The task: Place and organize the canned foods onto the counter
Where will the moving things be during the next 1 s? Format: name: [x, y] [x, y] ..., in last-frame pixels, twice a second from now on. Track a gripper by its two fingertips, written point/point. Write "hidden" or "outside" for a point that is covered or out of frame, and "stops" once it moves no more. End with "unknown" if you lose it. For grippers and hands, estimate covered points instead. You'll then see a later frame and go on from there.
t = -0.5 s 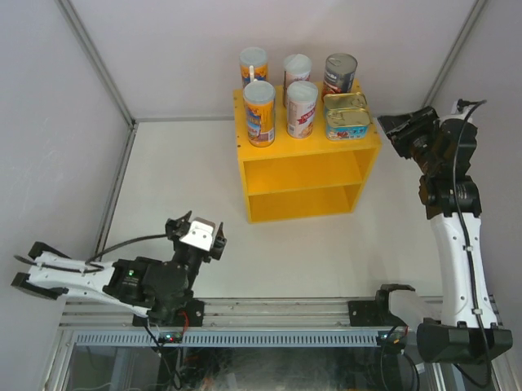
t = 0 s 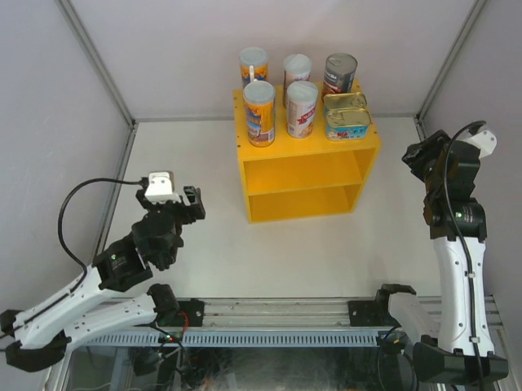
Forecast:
robot's left gripper: [170, 190]/[198, 188] [154, 202]/[178, 192] [155, 208]/[178, 197]
robot's right gripper: [412, 147]/[425, 158] [416, 190]/[434, 204] [423, 192]/[443, 209]

